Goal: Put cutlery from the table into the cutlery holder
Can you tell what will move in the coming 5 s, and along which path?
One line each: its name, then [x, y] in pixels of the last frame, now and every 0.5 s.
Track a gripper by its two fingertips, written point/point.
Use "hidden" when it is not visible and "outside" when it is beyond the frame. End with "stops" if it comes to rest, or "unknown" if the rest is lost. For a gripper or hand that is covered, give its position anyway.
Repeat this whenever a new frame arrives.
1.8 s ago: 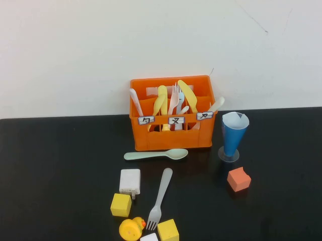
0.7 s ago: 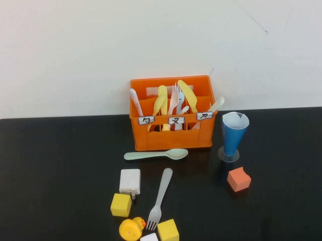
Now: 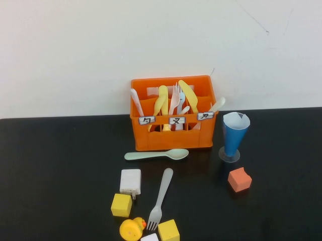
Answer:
grey plastic fork: [159, 199] [159, 199] [159, 199] [159, 199] [159, 199] [159, 199] [159, 199] [158, 200] [155, 199] [125, 155] [113, 99]
yellow cube: [168, 231] [168, 231] [168, 231] [168, 231] [168, 231] [168, 231] [168, 231] [172, 230] [176, 227] stops
robot's right gripper: outside outside [293, 158]/[293, 158] [205, 159]/[205, 159] [168, 171]/[177, 160] [163, 167]/[181, 167] [151, 188]/[168, 188] [151, 196]/[167, 196] [150, 193]/[157, 193] [119, 152]/[126, 150] [106, 97]/[113, 93]

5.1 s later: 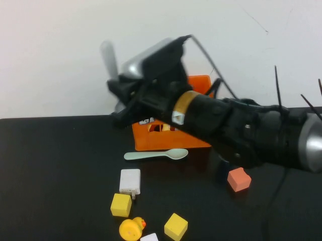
grey plastic fork: [115, 84] [163, 67] [177, 79] [172, 100] [171, 104] [171, 104] [171, 104] hidden hidden hidden [171, 104]
robot's right gripper: [112, 83]/[119, 79] [179, 44]/[186, 42] [172, 72]/[178, 69] [164, 77]/[177, 70] [157, 83]/[167, 70] [150, 129]/[152, 115] [180, 155]/[182, 141] [183, 196]/[181, 182] [176, 167]/[177, 166] [199, 144]/[199, 144] [318, 169]/[318, 169]

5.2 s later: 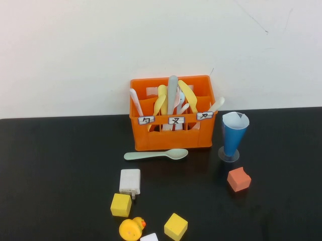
robot's left gripper: outside outside outside outside outside outside outside [30, 188]/[30, 188] [97, 145]/[97, 145] [116, 140]/[127, 153] [135, 142]/[147, 153]

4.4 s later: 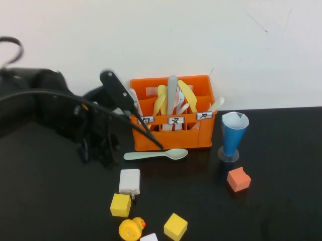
pale green plastic spoon: [156, 155] [156, 155] [156, 155] [156, 155] [156, 158] [156, 160] [166, 174] [178, 190] [180, 150] [180, 96] [171, 52]
yellow cube: [121, 205] [121, 205] [121, 205] [121, 205] [121, 205] [121, 205] [118, 211] [114, 219] [111, 220] [108, 219] [107, 218]
white charger plug: [130, 182] [130, 182] [130, 182] [130, 182] [130, 182] [130, 182] [131, 193] [132, 206] [132, 209] stops
yellow rubber duck: [132, 229] [132, 229] [132, 229] [132, 229] [132, 229] [132, 229] [131, 231] [129, 234] stops
robot's left gripper: [115, 139]/[123, 150] [132, 142]/[144, 153] [139, 145]/[151, 154] [149, 149]/[159, 161] [160, 153]/[170, 165] [163, 155]/[170, 163] [170, 174]/[172, 176] [189, 195]/[190, 198] [203, 184]/[204, 185] [200, 94]/[202, 95] [170, 54]/[172, 54]

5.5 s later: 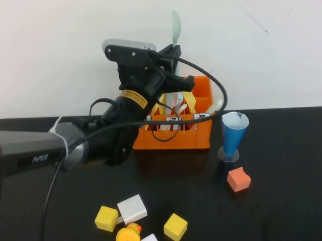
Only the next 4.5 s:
pale green plastic spoon: [177, 49] [146, 50] [148, 85] [150, 116] stops
robot's left gripper: [177, 50]/[178, 50] [147, 49]/[148, 49] [148, 72]/[150, 72] [141, 71]/[155, 72] [105, 63]/[105, 63] [23, 144]/[23, 144] outside outside outside outside

